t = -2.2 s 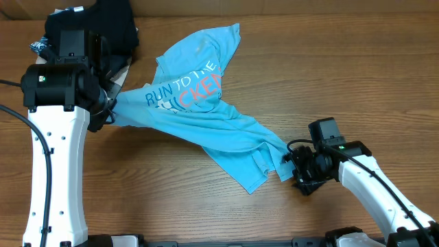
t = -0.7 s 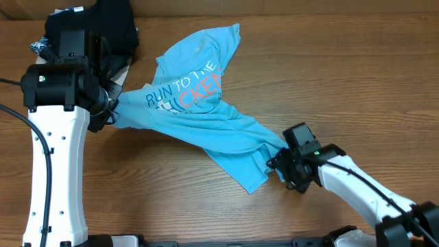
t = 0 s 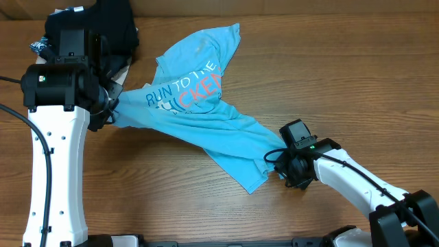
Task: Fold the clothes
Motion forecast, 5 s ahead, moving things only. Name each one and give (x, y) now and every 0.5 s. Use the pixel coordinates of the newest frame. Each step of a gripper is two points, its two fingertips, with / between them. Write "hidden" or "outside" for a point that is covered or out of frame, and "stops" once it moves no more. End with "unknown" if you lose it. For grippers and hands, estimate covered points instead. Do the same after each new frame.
light blue t-shirt: (206, 110) (206, 110) (222, 113) (237, 115) (226, 120) (227, 116) (239, 106) (254, 103) (268, 99) (250, 123) (272, 122)
robot's left gripper: (104, 110)/(105, 107) (104, 109)/(105, 108) (104, 107)/(105, 107) (99, 90)/(100, 89) (68, 85)/(69, 85) (82, 44)/(82, 44) (64, 69)/(64, 69) (95, 34)/(95, 34) (124, 41)/(124, 41) (123, 72)/(123, 72) (153, 6)/(153, 5)
robot's right gripper: (281, 172)/(289, 179) (295, 180)/(295, 180) (308, 131)/(308, 131) (355, 88)/(356, 88) (414, 71)/(414, 71) (425, 48)/(425, 48) outside (438, 46)/(438, 46) (429, 51)/(429, 51) outside (423, 16)/(424, 17)

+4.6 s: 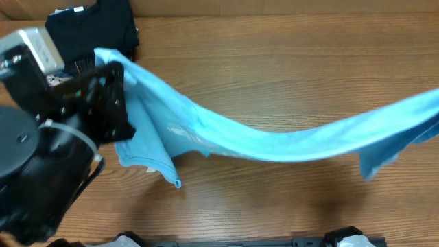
light blue t-shirt: (247, 130) (278, 120) (265, 106) (259, 101) stops
robot's left gripper: (121, 63)/(121, 63) (154, 4)/(154, 3) (155, 11)/outside (151, 28)/(186, 18) (135, 55)/(176, 42) (141, 73)/(188, 63) (194, 149)/(234, 154) (193, 172)/(228, 176) (195, 165)/(222, 162) (202, 169)/(225, 165) (200, 165)/(223, 161)
robot's right gripper: outside (404, 9)/(405, 10) outside/(389, 23) (356, 27)/(388, 49) (361, 39)/(396, 65) (376, 47)/(414, 76) (361, 63)/(397, 89) (383, 72)/(415, 101) stops

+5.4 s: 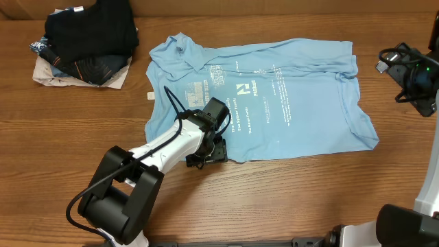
robot's left gripper: (199, 162)/(220, 159) (200, 160)/(217, 157) (204, 158)/(212, 157) (205, 161)/(208, 161) (199, 167)/(207, 166) (203, 160)/(211, 160) (205, 160)/(209, 160) (207, 153)/(216, 153) (211, 154)/(211, 154) (207, 157)/(207, 157) (206, 160)/(206, 160)
robot's right gripper: (383, 70)/(415, 99) (383, 70)/(415, 99) (383, 70)/(415, 99) (383, 70)/(415, 99) (383, 70)/(415, 99) (383, 70)/(415, 100) (383, 70)/(415, 99) (383, 70)/(415, 99) (383, 70)/(415, 99) (373, 83)/(403, 111) (350, 114)/(374, 140)

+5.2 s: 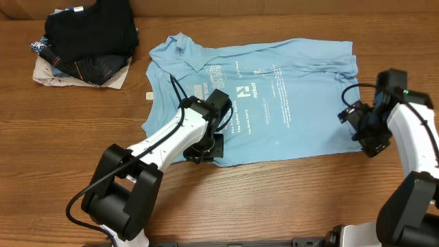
robot's right gripper: (342, 124)/(362, 148) (345, 133)/(359, 152) (351, 136)/(363, 152) (354, 134)/(366, 146) (346, 127)/(355, 137) (345, 133)/(345, 133) (349, 129)/(349, 129) (370, 128)/(372, 130) (356, 98)/(357, 99) (335, 106)/(336, 107) (348, 106)/(349, 107)

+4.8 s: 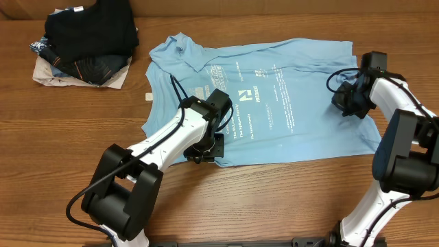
robot's left gripper: (206, 160)/(207, 160) (206, 160)/(207, 160) (205, 160)/(205, 160) (203, 159)/(203, 159) (202, 160)/(203, 160) (202, 160)/(203, 160) (202, 160)/(203, 160) (202, 160)/(203, 160) (198, 167)/(198, 167) (186, 180)/(192, 181) (190, 177)/(199, 177)
robot's right gripper: (339, 107)/(340, 108) (360, 107)/(363, 109) (384, 104)/(390, 108) (362, 102)/(364, 104) (347, 109)/(362, 117) (349, 118)/(363, 125) (367, 120)/(373, 123) (384, 124)/(395, 131) (391, 114)/(408, 128) (383, 118)/(399, 133) (378, 120)/(393, 135)

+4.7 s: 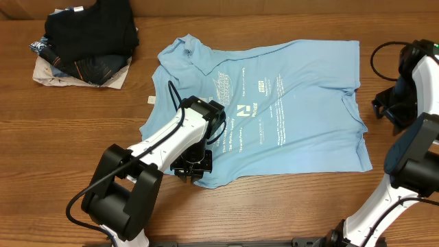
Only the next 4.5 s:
robot's left gripper: (185, 182)/(190, 182) (192, 182)/(201, 182) (188, 184)/(196, 184) (187, 185)/(195, 185) (188, 189)/(188, 189) (182, 190)/(183, 190) (179, 193)/(179, 193) (210, 168)/(210, 168) (200, 147)/(201, 146) (177, 130)/(178, 130)
robot's right gripper: (379, 120)/(395, 135) (378, 119)/(393, 135) (378, 119)/(393, 135) (377, 119)/(393, 134) (378, 118)/(393, 134) (377, 118)/(393, 134) (377, 118)/(392, 133) (387, 110)/(401, 129) (363, 131)/(376, 150) (344, 156)/(356, 176)

